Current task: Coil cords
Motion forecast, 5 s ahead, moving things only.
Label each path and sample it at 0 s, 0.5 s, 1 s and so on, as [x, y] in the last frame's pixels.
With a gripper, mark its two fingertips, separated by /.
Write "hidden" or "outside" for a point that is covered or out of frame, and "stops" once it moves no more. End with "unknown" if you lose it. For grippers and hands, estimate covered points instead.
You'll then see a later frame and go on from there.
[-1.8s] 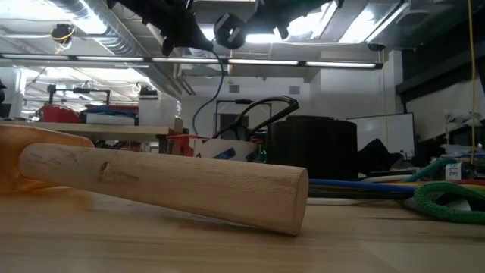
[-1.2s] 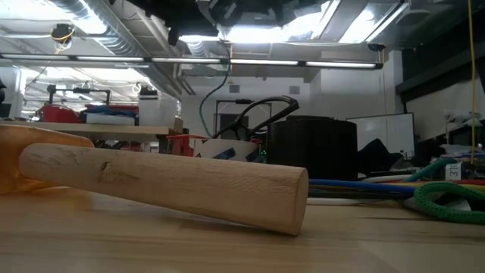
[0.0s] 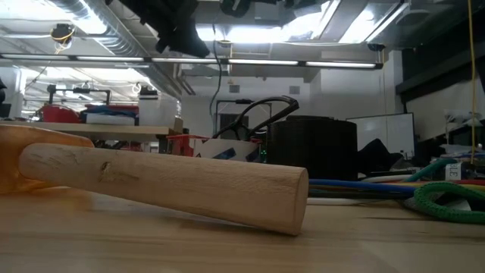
thin teal cord: [219, 85] [217, 83] [214, 86] [218, 83] [221, 80] [221, 81] [223, 83] [235, 84] [241, 87] [241, 91] [240, 95]
robot's left gripper: [205, 56]/[208, 54] [211, 53]/[213, 51] [214, 70]/[216, 69] [213, 66]/[216, 65] [218, 56]/[221, 55] [220, 51]/[222, 50] [222, 49]/[222, 49] [231, 54]/[231, 54] [242, 48]/[242, 48] [237, 60]/[237, 60] [236, 60]/[236, 60]
robot's right gripper: outside outside outside outside outside outside outside outside outside [227, 28]/[227, 28] [222, 21]/[222, 21]

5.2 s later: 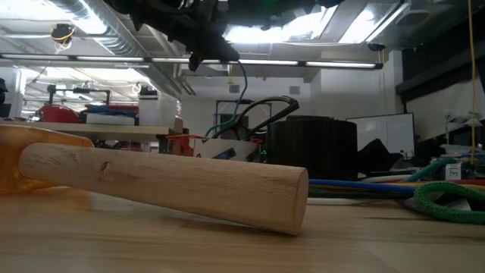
thin teal cord: [240, 97] [240, 97] [240, 93] [247, 88] [256, 90] [257, 90] [252, 89] [237, 88] [255, 86] [268, 83] [260, 83]
round black cord winder: [237, 12] [241, 16] [239, 20] [258, 21] [258, 19] [258, 17] [258, 15] [255, 11] [260, 11] [268, 8] [268, 6]
robot's left gripper: [237, 59]/[237, 59] [239, 56]/[239, 56] [236, 60]/[236, 59] [237, 53]/[240, 49] [244, 49]/[248, 47] [241, 68]/[245, 66] [241, 60]/[246, 58] [240, 61]/[241, 61] [243, 61]/[249, 60] [248, 62]/[256, 59] [250, 55]/[258, 51]
robot's right gripper: [220, 20]/[220, 20] [224, 34]/[224, 34] [236, 26]/[236, 26] [268, 18]/[268, 18] [265, 16]/[265, 16] [264, 14]/[264, 14] [261, 11]/[261, 11] [259, 7]/[259, 7] [272, 9]/[272, 9] [279, 3]/[279, 3] [277, 2]/[277, 2]

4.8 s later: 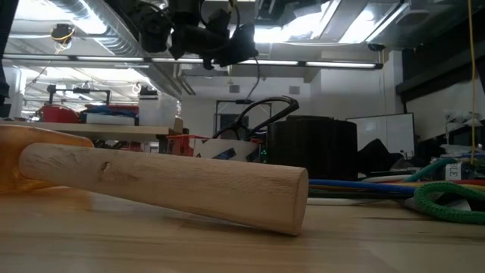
thin teal cord: [257, 83] [264, 83] [264, 83] [260, 83] [258, 83] [257, 85] [265, 93] [263, 93] [260, 94] [264, 94] [267, 92]
round black cord winder: [268, 6] [268, 5] [268, 5] [268, 5] [259, 3] [248, 3] [242, 15] [234, 30] [234, 38] [237, 53] [243, 69]
robot's left gripper: [250, 57]/[258, 53] [252, 55]/[257, 53] [252, 55]/[256, 53] [254, 54]/[259, 51] [256, 53]/[257, 53] [257, 53]/[257, 53] [264, 73]/[264, 73] [264, 75]/[264, 75] [262, 78]/[262, 78] [265, 75]/[265, 75] [267, 67]/[267, 67]
robot's right gripper: [278, 2]/[278, 2] [277, 0]/[277, 0] outside outside outside outside [243, 28]/[243, 28] [244, 31]/[244, 31] [246, 45]/[246, 45] [243, 56]/[243, 56] [245, 63]/[245, 63]

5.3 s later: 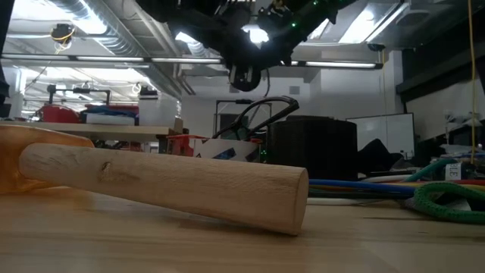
thin teal cord: [268, 91] [260, 97] [254, 97] [247, 98] [236, 100] [227, 102] [226, 101] [231, 96] [243, 87] [252, 79] [253, 76]
round black cord winder: [245, 76] [251, 82] [250, 80] [249, 78] [251, 79] [250, 74] [244, 51] [244, 28] [261, 16] [275, 8] [278, 5]
robot's left gripper: [269, 63]/[269, 63] [261, 65]/[261, 65] [248, 61]/[248, 61] [259, 45]/[259, 45] [246, 63]/[246, 63] [227, 77]/[227, 77] [224, 78]/[224, 78] [238, 67]/[239, 65] [234, 73]/[236, 70] [256, 47]/[259, 44] [268, 44]/[271, 41]
robot's right gripper: [250, 71]/[250, 71] [255, 76]/[255, 76] [255, 76]/[255, 76] [246, 65]/[246, 65] [260, 80]/[260, 81] [255, 70]/[255, 70] [247, 46]/[247, 46] [250, 23]/[250, 23] [269, 11]/[269, 11] [284, 2]/[284, 2] [285, 0]/[285, 0]

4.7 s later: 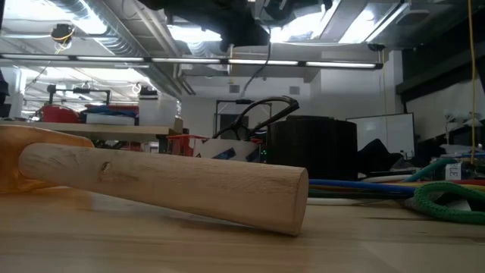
thin teal cord: [254, 76] [253, 76] [253, 76] [256, 76] [258, 76] [262, 76] [270, 78] [257, 77] [258, 80] [260, 83] [253, 83]
round black cord winder: [278, 5] [278, 4] [278, 4] [276, 3] [275, 3] [266, 2] [252, 5] [248, 8] [257, 14] [268, 18] [271, 15]
robot's left gripper: [267, 42]/[269, 39] [268, 44]/[271, 42] [267, 46]/[270, 43] [265, 49]/[268, 47] [266, 48]/[267, 48] [272, 37]/[272, 37] [273, 35]/[273, 35] [276, 36]/[276, 36] [269, 47]/[269, 47] [263, 62]/[265, 60] [263, 60]/[268, 58]
robot's right gripper: [285, 1]/[285, 1] [285, 0]/[285, 0] outside outside outside outside outside [249, 20]/[249, 20] [256, 33]/[256, 33] [281, 12]/[281, 12] [284, 6]/[284, 6]

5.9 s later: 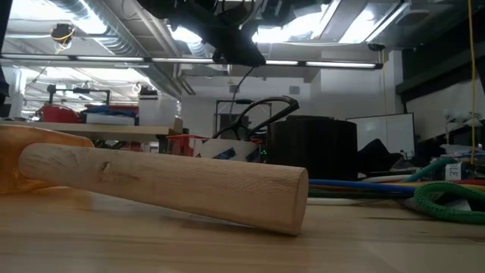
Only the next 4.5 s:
thin teal cord: [239, 83] [251, 85] [252, 85] [251, 85] [250, 85] [254, 87] [260, 88] [267, 89] [261, 93] [257, 95]
round black cord winder: [275, 11] [277, 14] [277, 14] [276, 13] [273, 11] [261, 6] [254, 12] [246, 18] [255, 49] [260, 68]
robot's left gripper: [259, 64]/[264, 62] [258, 66]/[263, 65] [258, 66]/[263, 65] [258, 66]/[263, 65] [260, 66]/[261, 66] [262, 69]/[262, 69] [279, 57]/[279, 57] [272, 68]/[272, 68] [267, 63]/[267, 63] [249, 61]/[249, 61]
robot's right gripper: [281, 4]/[281, 4] [282, 8]/[282, 8] [282, 10]/[282, 10] [282, 8]/[282, 8] [282, 7]/[282, 7] outside [257, 5]/[257, 5] [253, 40]/[253, 40] [256, 52]/[256, 52] [270, 66]/[270, 66]

